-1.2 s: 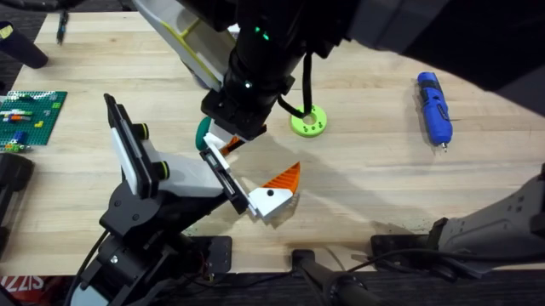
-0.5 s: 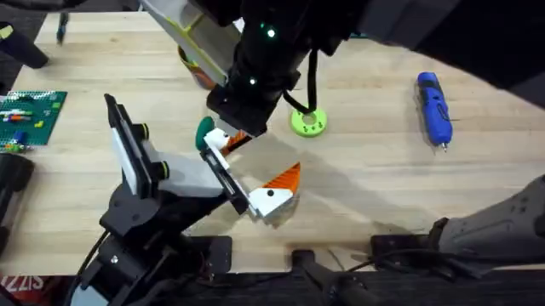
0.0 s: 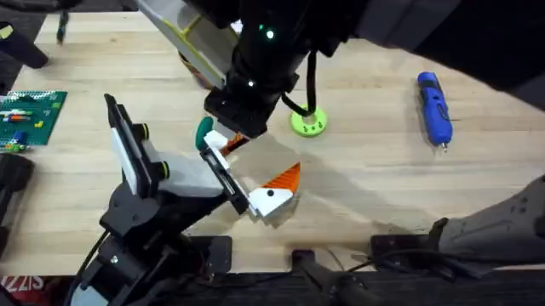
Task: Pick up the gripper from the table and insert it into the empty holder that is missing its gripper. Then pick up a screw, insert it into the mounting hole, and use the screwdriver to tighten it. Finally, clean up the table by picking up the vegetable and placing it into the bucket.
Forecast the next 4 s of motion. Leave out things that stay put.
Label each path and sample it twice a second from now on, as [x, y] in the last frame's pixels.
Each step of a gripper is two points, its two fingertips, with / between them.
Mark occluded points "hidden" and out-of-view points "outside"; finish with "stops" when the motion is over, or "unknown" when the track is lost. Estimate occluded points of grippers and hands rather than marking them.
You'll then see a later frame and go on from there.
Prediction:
right gripper: [207, 44]/[234, 33] [207, 45]/[234, 34] [206, 46]/[233, 35] [205, 48]/[231, 37] [203, 50]/[229, 38] [199, 51]/[225, 40] [196, 49]/[221, 38] [194, 51]/[219, 40] [191, 52]/[216, 41]

